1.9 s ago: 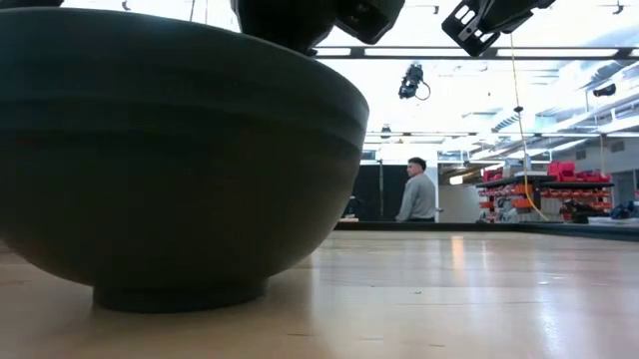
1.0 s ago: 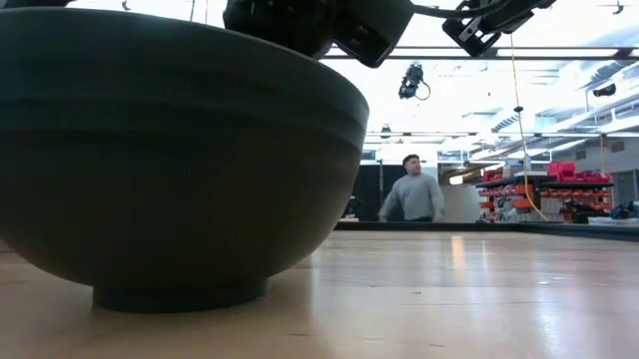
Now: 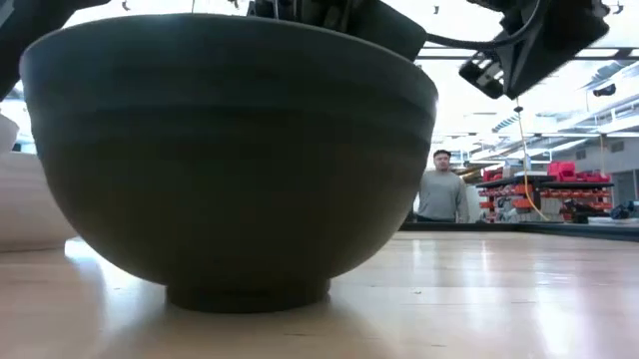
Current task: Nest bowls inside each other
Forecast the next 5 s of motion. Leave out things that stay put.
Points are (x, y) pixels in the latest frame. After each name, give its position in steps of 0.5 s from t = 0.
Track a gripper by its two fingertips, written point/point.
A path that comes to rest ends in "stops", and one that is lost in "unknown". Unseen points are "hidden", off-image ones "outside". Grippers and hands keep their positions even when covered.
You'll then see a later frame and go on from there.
black bowl: (230, 160) (203, 172) (297, 108) (317, 91) (298, 79) (287, 96) (269, 114) (257, 123) (261, 138) stops
left gripper: (282, 172)/(290, 174) (272, 165)/(280, 167) (303, 100)/(310, 101) (293, 80)/(299, 78) (268, 75)/(274, 73) (255, 93)/(261, 91) (238, 107)/(244, 105) (228, 115)/(234, 113) (234, 127)/(240, 126) (232, 124)/(243, 124) (252, 96)/(260, 96)
right gripper: (509, 98)/(515, 98) (520, 125)/(526, 126) (515, 124)/(521, 124) (500, 128)/(507, 128) (498, 128)/(505, 129) (497, 128)/(504, 129) (494, 129)/(501, 130) (493, 128)/(500, 129) (488, 126)/(495, 127) (488, 125)/(495, 126) (484, 122)/(491, 123)

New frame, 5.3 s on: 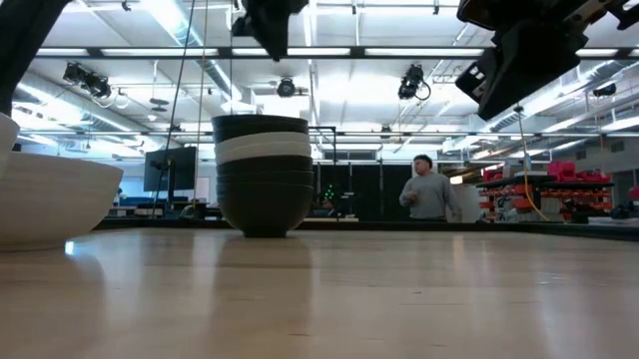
white bowl: (38, 200) (38, 200) (38, 200) (38, 200) (37, 201) (35, 202) (23, 201) (14, 202) (14, 202) (14, 202) (25, 202)
left gripper: (275, 61)/(280, 60) (270, 8)/(276, 8) (129, 38)/(135, 37) (39, 122)/(50, 122) (53, 141)/(62, 140) (67, 161)/(75, 159) (54, 178)/(61, 174) (42, 172)/(49, 169) (41, 158)/(50, 158) (39, 159)/(49, 159) (23, 182)/(32, 179)
right gripper: (480, 118)/(487, 120) (477, 116)/(484, 118) (476, 114)/(483, 116) (479, 113)/(486, 115) (491, 106)/(499, 109) (503, 100)/(511, 103) (507, 98)/(516, 101) (507, 98)/(516, 101) (507, 98)/(516, 101) (507, 98)/(516, 101) (519, 93)/(527, 96)

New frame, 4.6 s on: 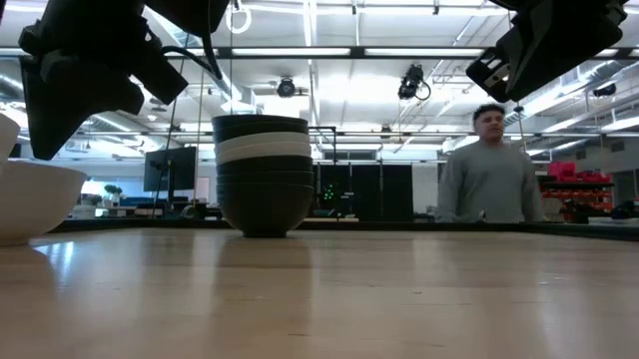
black bowl: (261, 140) (261, 140) (261, 140) (261, 140) (262, 139) (265, 139) (267, 138) (270, 137) (272, 135) (273, 135) (263, 140)
white bowl: (14, 202) (28, 202) (39, 191) (85, 143) (148, 107) (205, 93) (244, 88) (258, 95) (271, 102) (276, 104) (265, 119)
left gripper: (39, 160)/(49, 160) (19, 187)/(28, 184) (28, 191)/(36, 186) (89, 137)/(96, 133) (158, 95)/(163, 91) (216, 78)/(221, 74) (256, 71)/(260, 67) (269, 79)/(273, 75) (281, 87)/(285, 83) (286, 89)/(290, 85) (276, 108)/(280, 104)
right gripper: (507, 98)/(516, 101) (521, 92)/(530, 95) (526, 90)/(535, 93) (525, 90)/(534, 93) (520, 91)/(529, 94) (514, 92)/(522, 95) (504, 95)/(512, 98) (489, 102)/(497, 105) (474, 108)/(481, 111) (468, 111)/(475, 114) (468, 111)/(475, 114)

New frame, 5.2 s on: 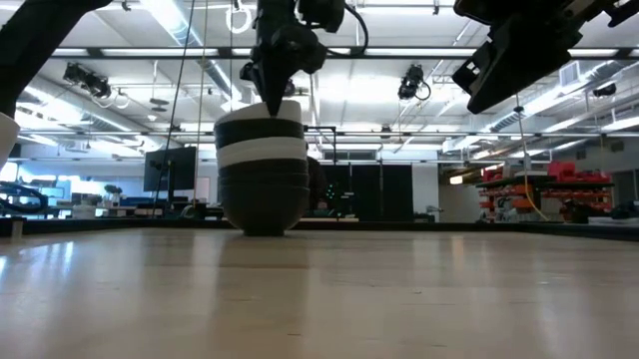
white bowl: (4, 142) (4, 142) (4, 142) (4, 142) (4, 142) (4, 142) (4, 142) (4, 142) (6, 146) (18, 167) (41, 166)
left gripper: (272, 117)/(276, 113) (273, 111)/(275, 108) (281, 96)/(278, 93) (271, 76)/(283, 70) (269, 43)/(281, 31) outside outside outside (1, 137)/(3, 128) (12, 144)/(22, 141) (56, 124)/(64, 121)
right gripper: (468, 111)/(475, 114) (470, 119)/(477, 122) (477, 152)/(485, 155) (472, 151)/(478, 154) (465, 135)/(471, 139) (463, 122)/(470, 126) (466, 124)/(473, 128) (469, 125)/(476, 128) (473, 125)/(480, 128) (475, 120)/(482, 123) (481, 109)/(489, 112)

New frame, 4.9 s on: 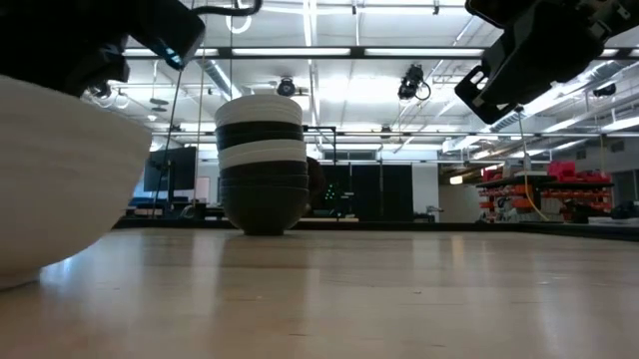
white bowl: (28, 177) (143, 90) (261, 19) (268, 42) (275, 64) (278, 79) (275, 90) (271, 97) (261, 110) (257, 119) (254, 123)
left gripper: (42, 142)/(50, 139) (84, 90)/(92, 86) outside outside (245, 62)/(250, 59) (244, 71)/(249, 69) (239, 82)/(243, 80) (233, 91)/(238, 89) (225, 95)/(231, 94) (221, 104)/(227, 103) (219, 108)/(225, 107)
right gripper: (479, 102)/(487, 105) (485, 123)/(493, 127) (482, 123)/(490, 127) (476, 122)/(483, 126) (469, 121)/(476, 125) (469, 122)/(476, 126) (474, 129)/(481, 132) (490, 149)/(497, 152) (490, 154)/(497, 157) (487, 152)/(494, 155) (485, 152)/(492, 155)

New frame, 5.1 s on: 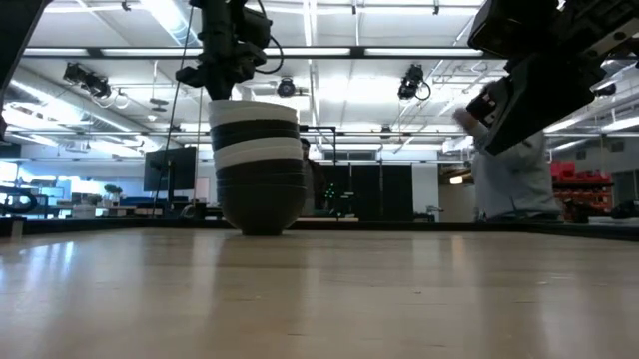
left gripper: (219, 109)/(225, 108) (232, 97)/(238, 97) (229, 99)/(241, 98) (225, 100)/(237, 101) (230, 109)/(237, 108) (246, 89)/(252, 89) (273, 41)/(277, 41) outside outside outside outside
right gripper: (485, 152)/(492, 155) (484, 149)/(491, 152) (484, 149)/(491, 152) (484, 149)/(491, 152) (484, 149)/(491, 152) (473, 144)/(480, 148) (455, 91)/(461, 93) outside outside outside outside

